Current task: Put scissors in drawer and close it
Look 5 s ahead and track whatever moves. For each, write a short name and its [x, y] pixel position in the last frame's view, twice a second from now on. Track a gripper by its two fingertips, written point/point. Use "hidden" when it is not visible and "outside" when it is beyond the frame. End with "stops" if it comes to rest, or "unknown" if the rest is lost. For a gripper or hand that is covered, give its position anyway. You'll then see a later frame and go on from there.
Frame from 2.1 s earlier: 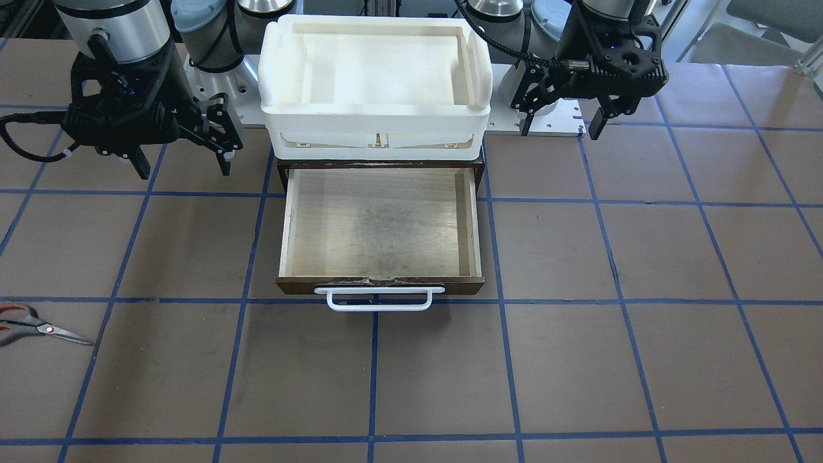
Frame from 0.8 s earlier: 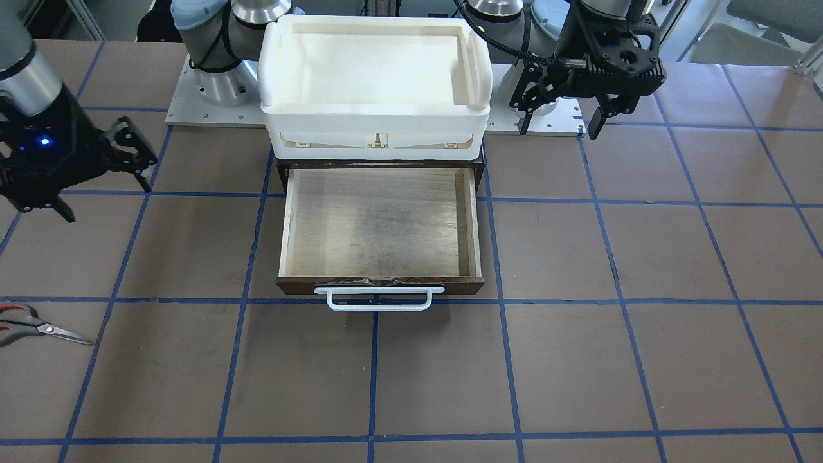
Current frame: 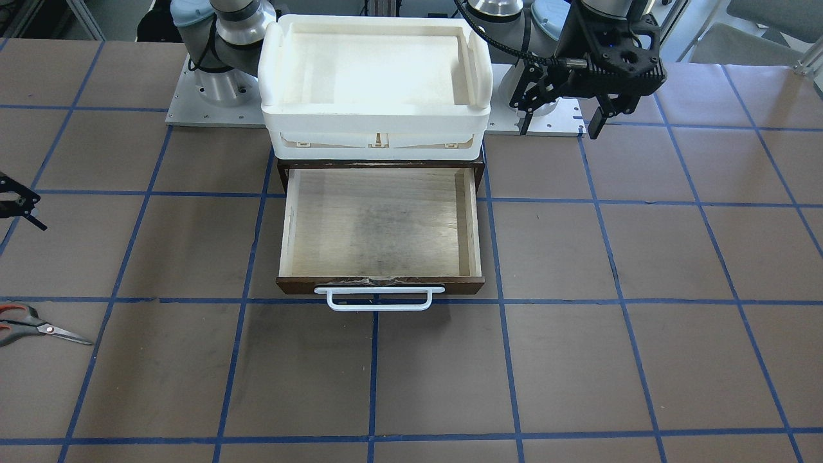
orange-handled scissors: [33, 329] [33, 329] [33, 329] [26, 324] [17, 316] [8, 309] [72, 284] [164, 253] [273, 233] [342, 227] [368, 228]
robot's right gripper: [28, 223]/outside [12, 274]/outside [28, 285]/[5, 333] [42, 284]/[22, 324] [31, 299]/[23, 316] [10, 290]/outside [28, 264]/[13, 283] [158, 238]/[149, 258] [280, 215]/[277, 233] [351, 206]/[350, 223] [361, 206]/[359, 223]

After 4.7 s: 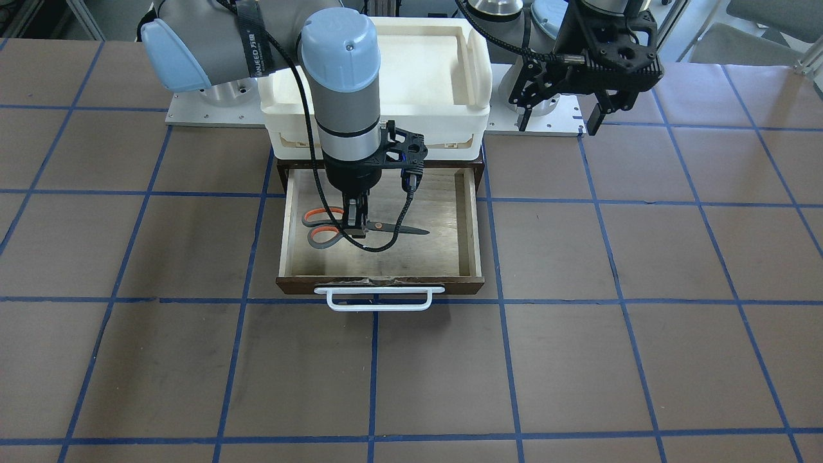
robot's left gripper: [588, 126]/[524, 123] [589, 126]/[525, 122] [590, 125]/[526, 121] [589, 124]/[525, 120] [588, 123]/[524, 120] [588, 123]/[524, 120] [593, 128]/[529, 126] [622, 130]/[556, 134] [587, 154]/[524, 161] [569, 177]/[505, 184] [522, 222]/[461, 227]
robot's right gripper: [357, 207]/[356, 224] [365, 206]/[364, 223] [372, 206]/[370, 222] [374, 206]/[372, 222] [378, 197]/[373, 233] [371, 177]/[362, 226] [284, 147]/[264, 202] [173, 120]/[127, 172] [159, 143]/[86, 174] [210, 178]/[137, 184] [224, 168]/[149, 168]

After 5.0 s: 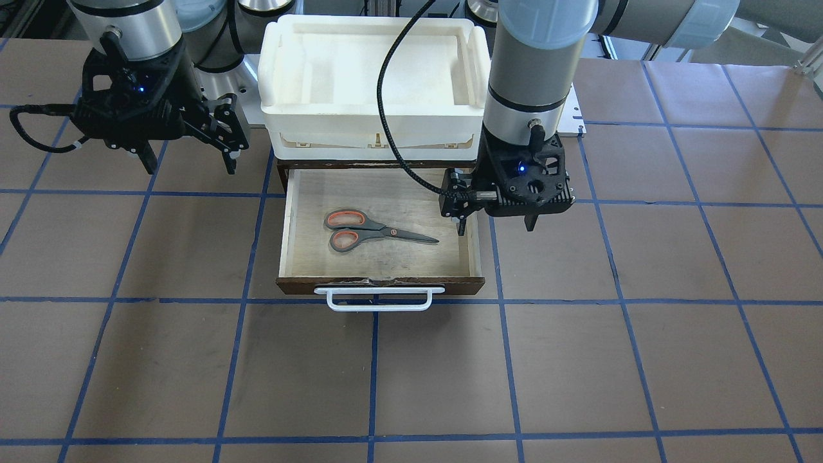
orange-handled scissors: [378, 232] [378, 232] [378, 232] [378, 232] [378, 232] [378, 230] [378, 227] [378, 223] [378, 216] [378, 200] [378, 184]
wooden drawer with white handle: [381, 232] [381, 232] [381, 232] [381, 232] [381, 232] [381, 230] [381, 227] [381, 223] [381, 216] [381, 198] [381, 182]
robot's left gripper: [523, 221]/[461, 226] [471, 254]/[410, 261] [414, 294]/[357, 297] [399, 324]/[343, 325] [405, 328]/[353, 329] [405, 327]/[356, 330] [404, 313]/[356, 317] [404, 303]/[355, 309] [402, 286]/[352, 292] [401, 260]/[350, 266] [399, 238]/[349, 246]
robot's right gripper: [224, 169]/[149, 169] [218, 155]/[141, 156] [218, 154]/[141, 156] [220, 152]/[143, 157] stops

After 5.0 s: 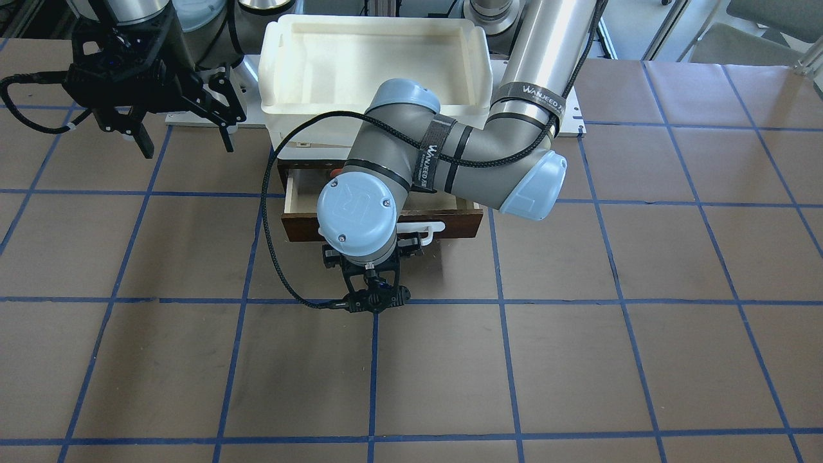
wooden drawer with white handle: [381, 183] [381, 164] [381, 152] stops
robot's left gripper: [400, 238]/[349, 246] [400, 207]/[351, 216] [401, 181]/[353, 191] [404, 169]/[353, 179] [414, 132]/[356, 140] [437, 66]/[374, 68] [466, 88]/[404, 88] [552, 122]/[485, 117] [578, 111]/[512, 105] [590, 113]/[523, 107] [590, 110]/[524, 104]

